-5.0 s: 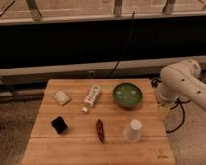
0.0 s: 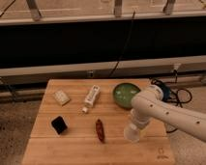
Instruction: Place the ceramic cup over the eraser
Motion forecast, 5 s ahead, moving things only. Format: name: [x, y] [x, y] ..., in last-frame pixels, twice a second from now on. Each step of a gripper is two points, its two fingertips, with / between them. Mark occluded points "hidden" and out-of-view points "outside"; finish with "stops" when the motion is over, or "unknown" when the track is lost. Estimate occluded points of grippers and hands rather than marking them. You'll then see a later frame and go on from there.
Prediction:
white ceramic cup: [133, 131] [131, 130] [130, 128] [128, 127] [127, 126] [126, 125] [124, 123] [123, 122] [121, 121] [120, 119] [118, 118]
robot's right gripper: [140, 137]/[127, 121] [137, 132]/[130, 124] [134, 128]/[133, 126] [134, 127]/[133, 126] [134, 127]/[132, 125] [133, 126]/[132, 125] [132, 125]/[131, 124] [131, 123]/[129, 121] [128, 119]/[126, 117] [124, 117]/[123, 116] [116, 113]/[114, 112]

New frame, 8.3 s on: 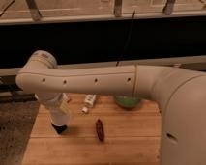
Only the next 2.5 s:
white ceramic cup: [61, 116] [54, 118] [54, 122] [55, 126] [58, 129] [59, 131]
robot's right gripper: [56, 112]/[54, 111] [49, 113]/[48, 112] [50, 118]/[48, 118] [51, 122]/[50, 122] [58, 126]/[48, 125] [66, 128]/[43, 124]

